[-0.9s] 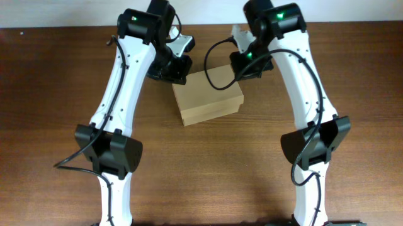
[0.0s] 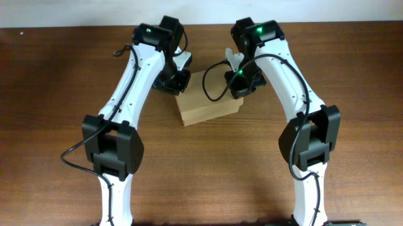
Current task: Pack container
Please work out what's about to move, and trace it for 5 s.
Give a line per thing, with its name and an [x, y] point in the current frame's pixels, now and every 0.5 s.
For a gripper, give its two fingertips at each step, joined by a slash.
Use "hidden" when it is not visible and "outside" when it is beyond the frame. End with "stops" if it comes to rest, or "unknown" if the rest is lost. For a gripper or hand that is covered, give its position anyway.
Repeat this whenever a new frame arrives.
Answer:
robot's left gripper: [178, 95]/[178, 95] [178, 102]/[178, 102] [147, 62]/[147, 62] [88, 55]/[90, 54] [71, 58]/[106, 51] stops
robot's right gripper: [236, 98]/[236, 98] [234, 97]/[234, 97] [276, 66]/[276, 66] [320, 64]/[320, 64] [306, 61]/[337, 68] [305, 61]/[337, 68] [305, 61]/[336, 68] [278, 43]/[314, 39] [296, 96]/[338, 90] [284, 140]/[318, 135] [278, 143]/[310, 139]

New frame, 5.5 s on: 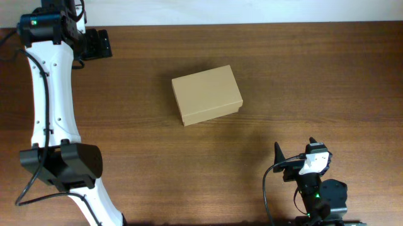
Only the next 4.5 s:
robot's left gripper: [71, 58]/[106, 52] [71, 58]/[106, 52] [86, 95]/[128, 94] [83, 159]/[123, 156] [73, 122]/[115, 117] [81, 134]/[119, 128] [94, 143]/[128, 137] stops

